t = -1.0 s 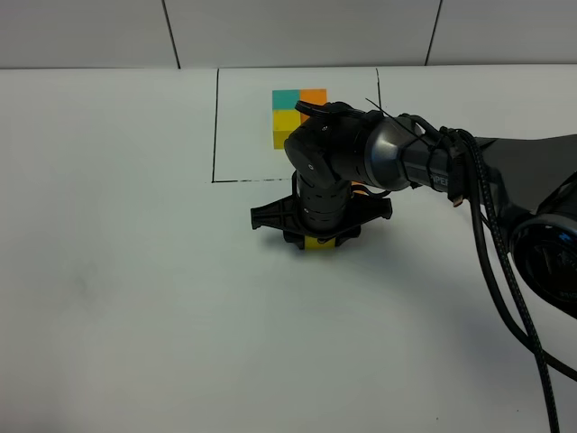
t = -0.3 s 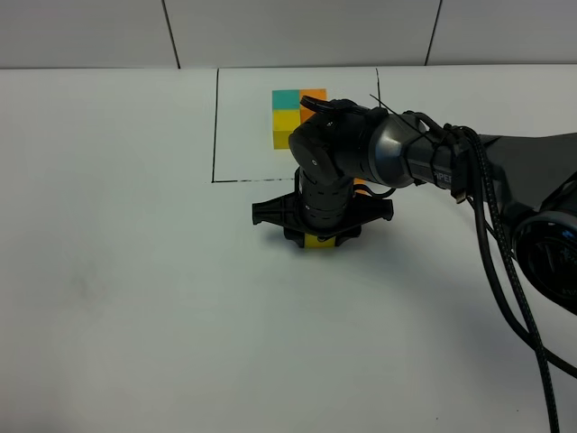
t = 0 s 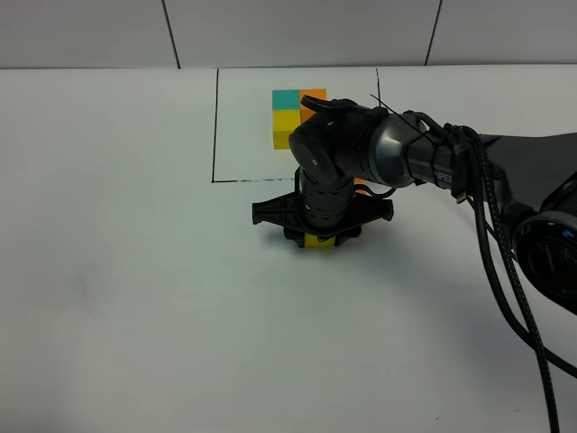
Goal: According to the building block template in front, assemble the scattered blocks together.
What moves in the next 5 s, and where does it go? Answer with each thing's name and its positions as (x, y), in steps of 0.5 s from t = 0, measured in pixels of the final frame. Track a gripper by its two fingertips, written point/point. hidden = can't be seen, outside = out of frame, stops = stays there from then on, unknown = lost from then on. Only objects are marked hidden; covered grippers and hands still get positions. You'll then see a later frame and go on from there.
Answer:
black gripper: (302, 244)/(337, 244) (288, 245)/(338, 244) (273, 246)/(354, 238) (353, 231)/(411, 225) (433, 215)/(468, 213) (534, 238)/(556, 238) outside outside outside outside outside

